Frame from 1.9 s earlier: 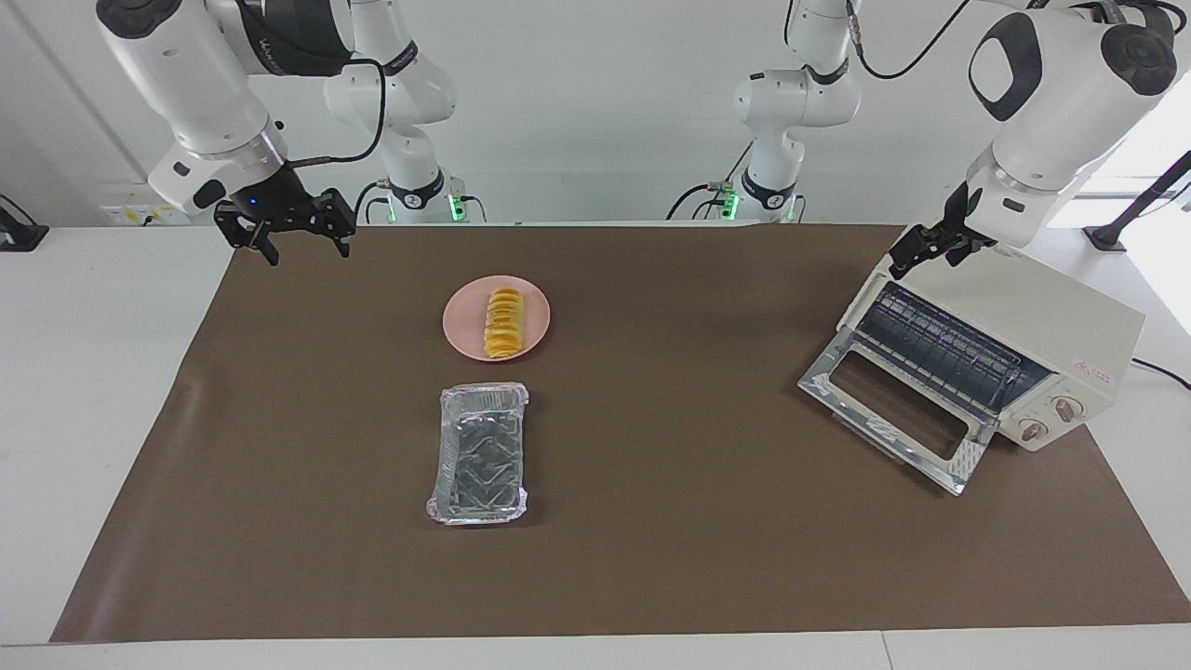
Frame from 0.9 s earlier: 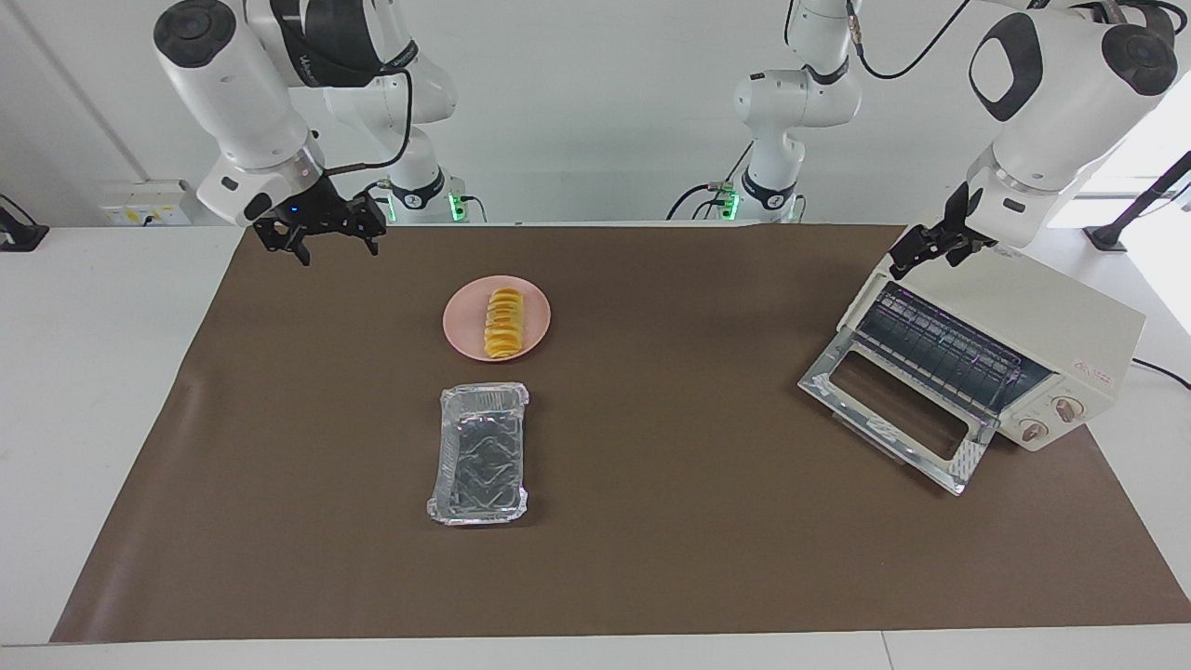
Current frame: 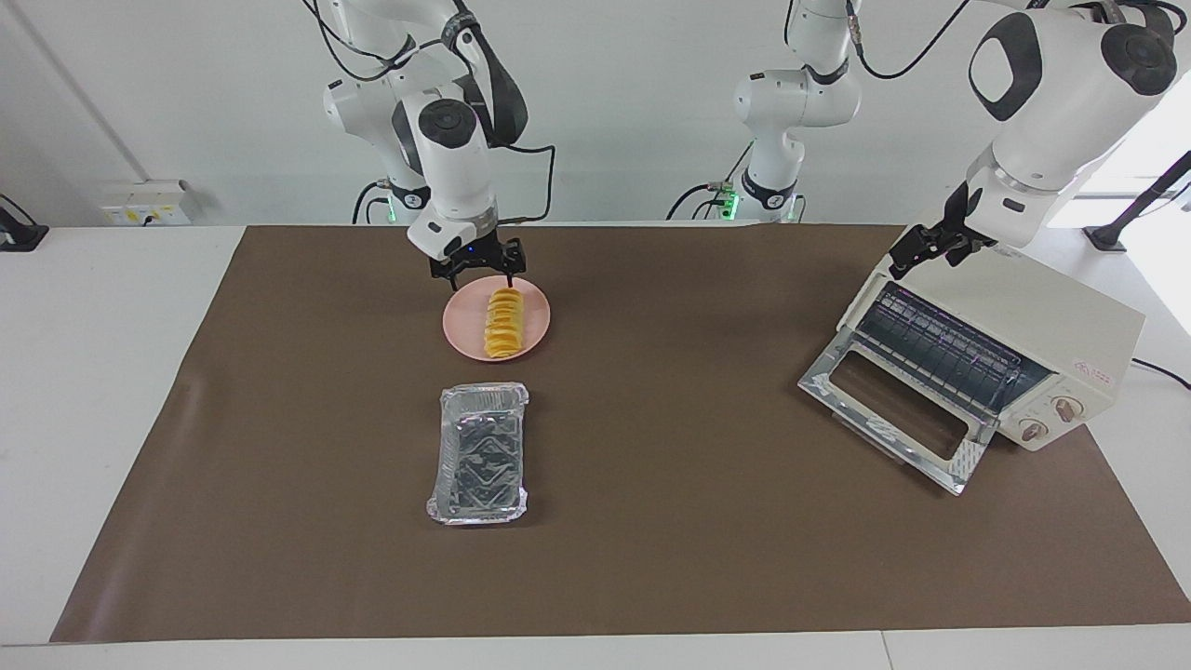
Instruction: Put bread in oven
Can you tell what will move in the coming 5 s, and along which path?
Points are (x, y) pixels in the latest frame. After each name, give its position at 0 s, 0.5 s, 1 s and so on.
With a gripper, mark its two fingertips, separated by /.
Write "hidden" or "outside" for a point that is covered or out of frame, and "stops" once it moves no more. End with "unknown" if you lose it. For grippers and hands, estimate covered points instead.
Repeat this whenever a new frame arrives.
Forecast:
yellow ridged bread: (502, 322) (502, 322) (502, 322) (501, 323) (495, 321) (473, 353) (484, 423) (489, 465) stops
robot's right gripper: (457, 288)/(508, 285) (472, 311)/(519, 309) (476, 316)/(522, 314) (488, 324)/(515, 322) (497, 316)/(504, 316) (469, 339)/(478, 339) (481, 410)/(489, 409) (484, 454)/(492, 453) (485, 462)/(493, 460) (462, 460)/(502, 454) (402, 450)/(461, 444)

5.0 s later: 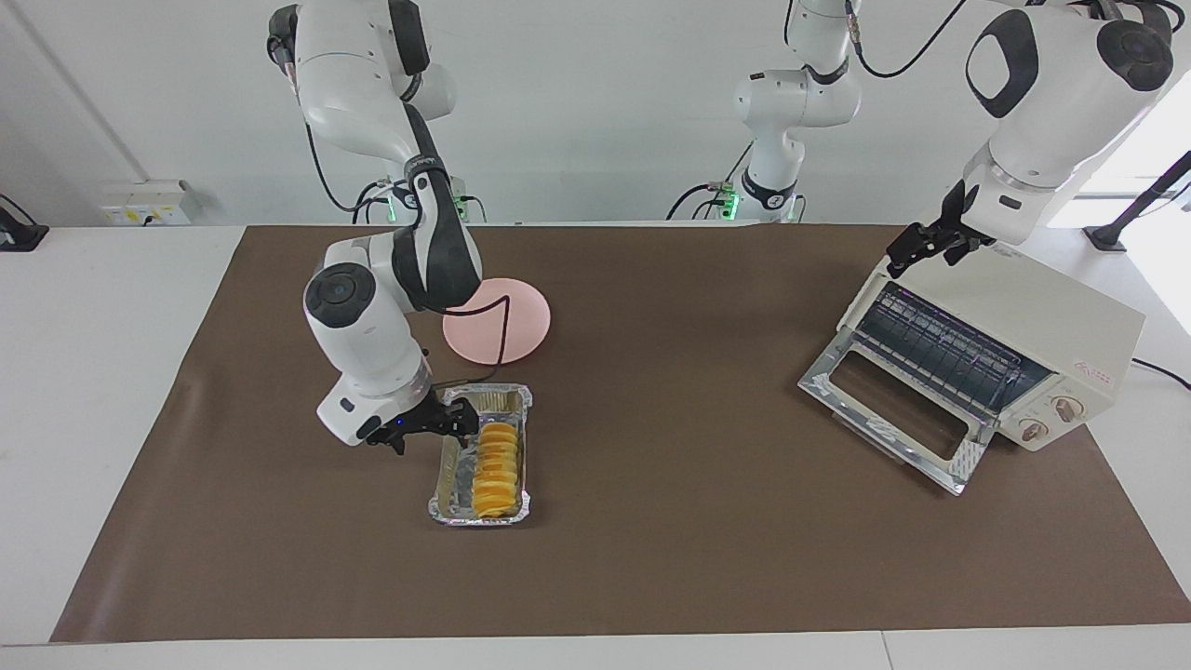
yellow ridged bread: (495, 469) (495, 469) (494, 468) (504, 461) (564, 427) (646, 386) (690, 392) (691, 401) stops
foil tray: (482, 454) (482, 454) (481, 454) (491, 446) (555, 412) (642, 371) (688, 378) (688, 390) stops
robot's left gripper: (896, 273)/(949, 261) (896, 273)/(949, 261) (896, 273)/(949, 261) (896, 273)/(949, 260) (896, 273)/(949, 260) (896, 273)/(949, 260) (896, 273)/(949, 260) (896, 273)/(949, 260) (896, 273)/(949, 260) (868, 271)/(924, 262) (728, 300)/(786, 296)
robot's right gripper: (403, 449)/(462, 444) (409, 461)/(464, 455) (429, 464)/(451, 461) (444, 463)/(445, 463) (468, 432)/(469, 432) (600, 375)/(601, 375) (654, 382)/(655, 382) (648, 395)/(649, 395) (626, 395)/(657, 394) (493, 372)/(551, 373) (336, 359)/(398, 343)

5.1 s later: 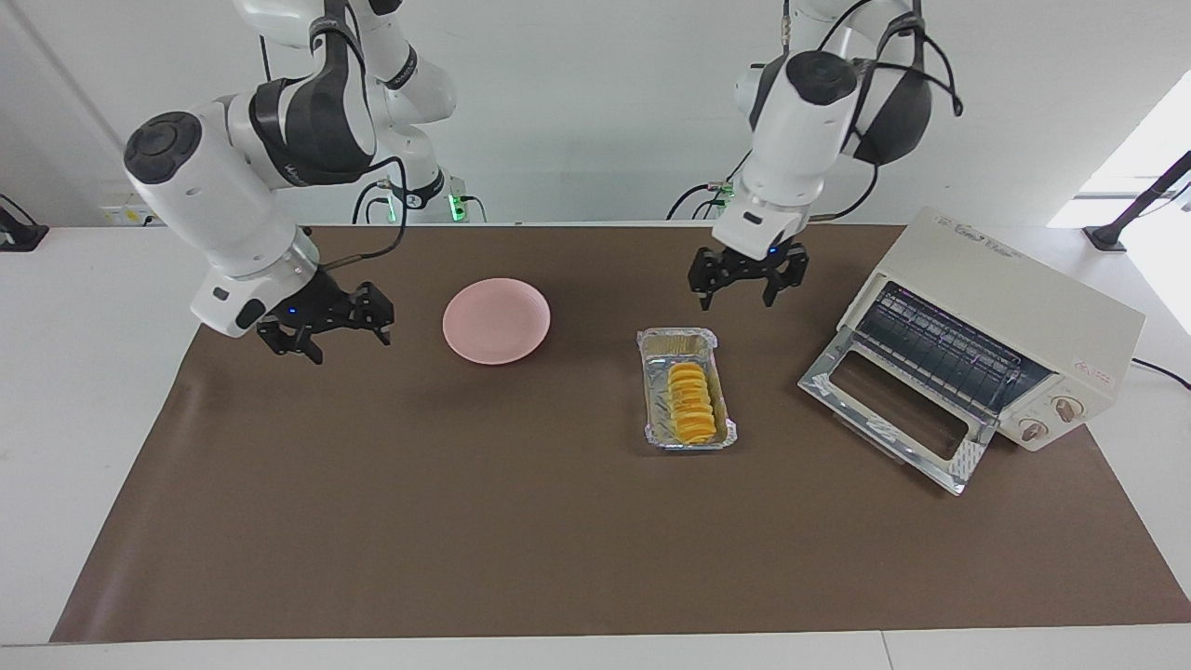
yellow ridged bread: (690, 402) (690, 402) (690, 402) (689, 403) (685, 406) (763, 395) (864, 391) (935, 381) (955, 362) (954, 351) (953, 350)
foil tray: (687, 391) (687, 391) (687, 391) (685, 392) (681, 394) (755, 385) (853, 381) (922, 371) (942, 353) stops
robot's left gripper: (711, 305)/(769, 302) (631, 370)/(683, 370) (610, 382)/(660, 382) (620, 386)/(647, 384) (637, 385)/(638, 385) (706, 373)/(706, 373) (821, 383)/(822, 383) (882, 384)/(883, 384) (902, 368)/(903, 367) (908, 357)/(908, 356) (906, 356)/(906, 356)
robot's right gripper: (324, 358)/(387, 341) (275, 300)/(341, 284) (279, 277)/(344, 269) (270, 277)/(335, 272) (270, 262)/(336, 256) (261, 268)/(328, 263) (261, 268)/(329, 263) (267, 268)/(334, 262) stops

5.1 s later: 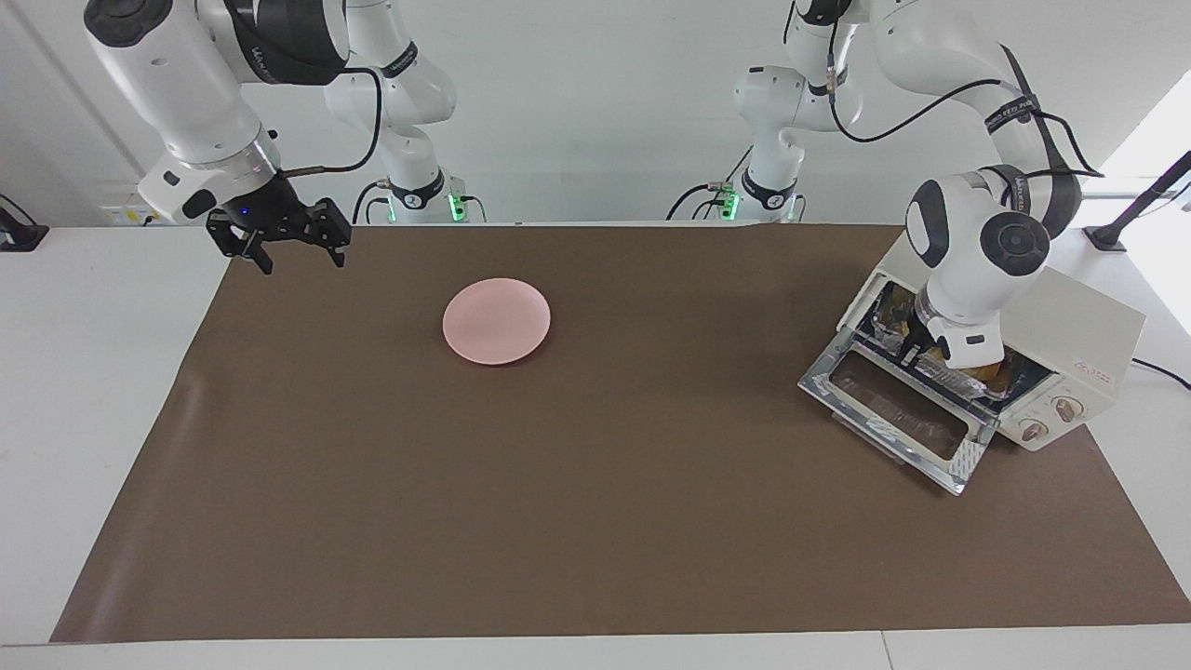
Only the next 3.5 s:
robot's left gripper: (905, 357)/(906, 355) (901, 372)/(919, 345) (908, 357)/(949, 327) (912, 276)/(963, 262) (930, 212)/(984, 205) (911, 220)/(968, 214) (916, 238)/(974, 233) (912, 265)/(971, 261)

